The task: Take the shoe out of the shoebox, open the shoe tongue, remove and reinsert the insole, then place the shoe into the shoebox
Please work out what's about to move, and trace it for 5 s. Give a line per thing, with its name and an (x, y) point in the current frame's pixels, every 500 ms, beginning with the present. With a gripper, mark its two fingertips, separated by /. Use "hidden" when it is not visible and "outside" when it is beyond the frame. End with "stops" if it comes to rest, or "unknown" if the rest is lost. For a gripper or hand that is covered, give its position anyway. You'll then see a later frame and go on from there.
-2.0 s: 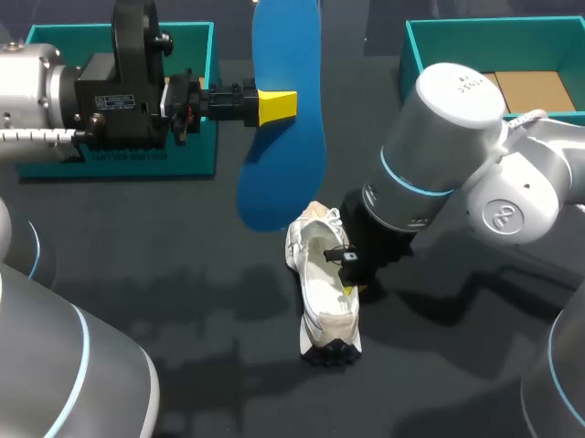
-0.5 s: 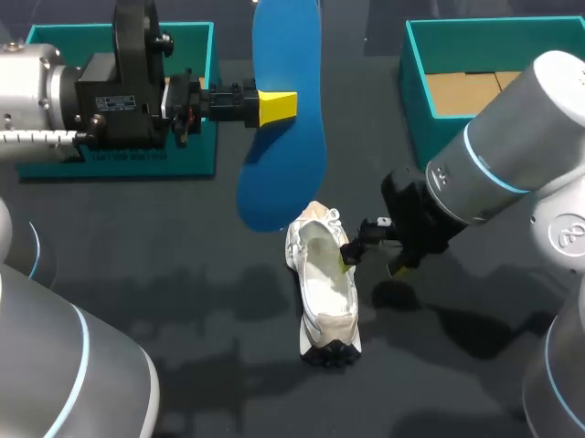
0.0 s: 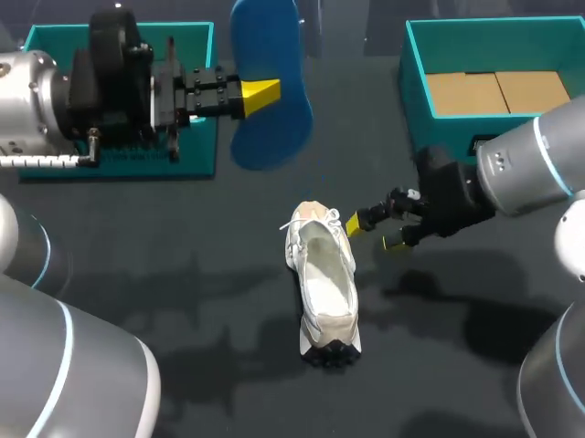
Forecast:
black and blue insole: (271, 84) (274, 109) (276, 138) (280, 154) (291, 160) (302, 165) (312, 169) (317, 170) (322, 169) stops
robot's left gripper: (278, 85)/(279, 89) (281, 126)/(282, 130) (278, 149)/(278, 153) (284, 180)/(284, 183) (302, 182)/(301, 184) (314, 192)/(314, 194) (319, 192)/(319, 194) (328, 193)/(327, 195) (331, 191)/(331, 193) (334, 193)/(333, 195) (337, 193)/(335, 199)
robot's right gripper: (348, 232)/(381, 244) (372, 191)/(392, 209) (380, 189)/(393, 209) (385, 153)/(393, 181) (372, 145)/(379, 174) (351, 146)/(359, 175) (336, 152)/(343, 182) (330, 159)/(333, 174) (326, 166)/(328, 178) (322, 169)/(324, 179) (322, 174)/(323, 176)

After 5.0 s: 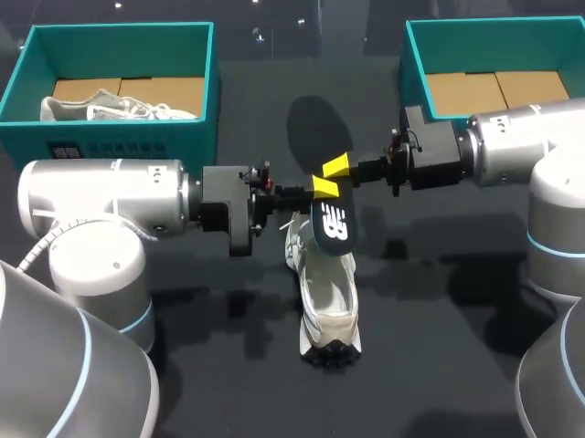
black and blue insole: (325, 171) (334, 183) (335, 201) stops
robot's left gripper: (337, 193)/(335, 199) (302, 153)/(291, 188) (263, 138)/(248, 176) (284, 111)/(255, 154) (313, 86)/(268, 127) (344, 82)/(289, 115) (355, 106)/(294, 118) (359, 116)/(299, 114) (363, 112)/(301, 113) (339, 113)/(277, 116) (308, 113)/(249, 127)
robot's right gripper: (322, 174)/(323, 176) (331, 187)/(331, 189) (332, 204)/(332, 205) stops

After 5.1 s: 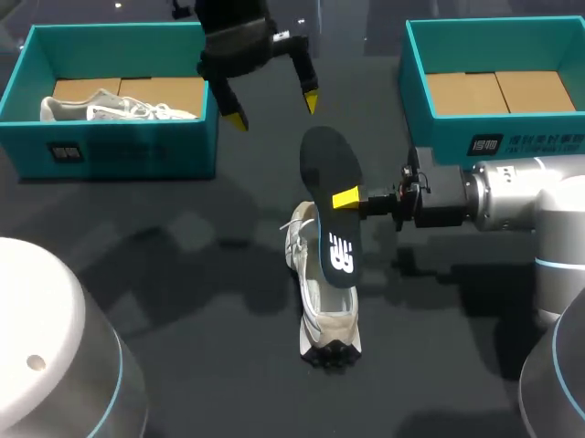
black and blue insole: (335, 203) (335, 203) (335, 203) (335, 202) (333, 201) (324, 204) (318, 204) (313, 206) (311, 207) (310, 209) (305, 208)
robot's left gripper: (307, 112)/(249, 129) (283, 124)/(232, 146) (266, 128)/(226, 158) (260, 144)/(235, 179) (273, 156)/(256, 197) (292, 161)/(281, 203) (305, 173)/(300, 201) (313, 180)/(310, 199) (317, 182)/(315, 194) (321, 190)/(320, 193) (318, 188)/(318, 190)
robot's right gripper: (332, 205)/(332, 206) (332, 204)/(332, 206) (332, 204)/(332, 206) (332, 204)/(332, 206) (331, 202)/(331, 204) (319, 202)/(319, 204) (313, 204)/(313, 205) (310, 205)/(310, 207) (308, 205)/(308, 207) (307, 205)/(307, 207) (317, 196)/(314, 210)

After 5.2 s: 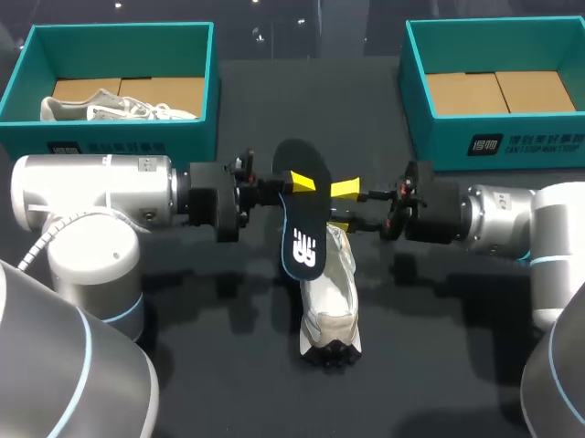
black and blue insole: (303, 208) (278, 207) (269, 209) (256, 209) (253, 215) (248, 237) (251, 267) (264, 296) (285, 314) (299, 319) (306, 319)
robot's left gripper: (313, 190)/(312, 192) (289, 190)/(288, 193) (280, 191)/(279, 194) (274, 196)/(273, 199) (270, 199)/(269, 202) (269, 230)/(268, 234) (276, 264)/(275, 267) (279, 284)/(278, 288) (305, 309)/(304, 312) (314, 312)/(313, 315) (315, 312)/(314, 315)
robot's right gripper: (331, 193)/(325, 215) (373, 196)/(364, 216) (380, 207)/(373, 221) (409, 239)/(407, 234) (401, 251)/(407, 239) (407, 292)/(418, 265) (396, 309)/(405, 269) (380, 315)/(389, 271) (370, 326)/(371, 277) (367, 326)/(366, 278) (367, 327)/(365, 279)

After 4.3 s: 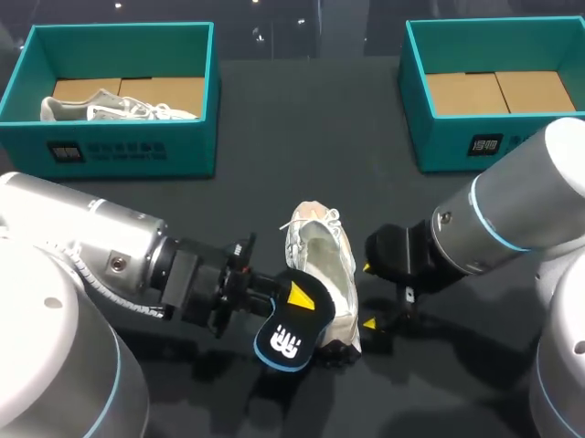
black and blue insole: (296, 319) (303, 319) (310, 318) (316, 318) (324, 318) (331, 318) (332, 319) (333, 319) (334, 316) (334, 311) (332, 307)
robot's left gripper: (312, 311)/(311, 314) (314, 312)/(313, 315) (323, 309)/(322, 312) (331, 313)/(330, 317) (341, 310)/(341, 314) (346, 313)/(345, 316) (345, 317)/(345, 320) (348, 312)/(348, 316) (347, 306)/(347, 310) (347, 302)/(348, 305) (343, 300)/(343, 303)

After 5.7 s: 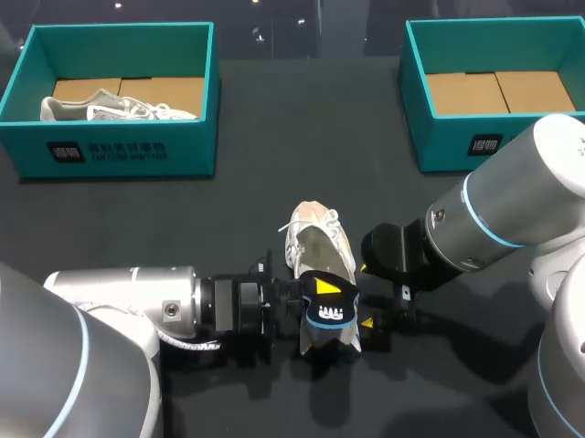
black and blue insole: (329, 300) (328, 292) (326, 285) (328, 281) (329, 285) (329, 288) (329, 288) (328, 288) (329, 284) (331, 278) (331, 277)
robot's left gripper: (338, 295)/(339, 298) (336, 291)/(336, 294) (333, 286)/(333, 289) (336, 284)/(336, 287) (336, 280)/(337, 293) (339, 281)/(340, 299) (338, 294)/(338, 299) (333, 297)/(333, 300) (331, 288)/(331, 291) (336, 280)/(336, 294) (335, 283)/(335, 299)

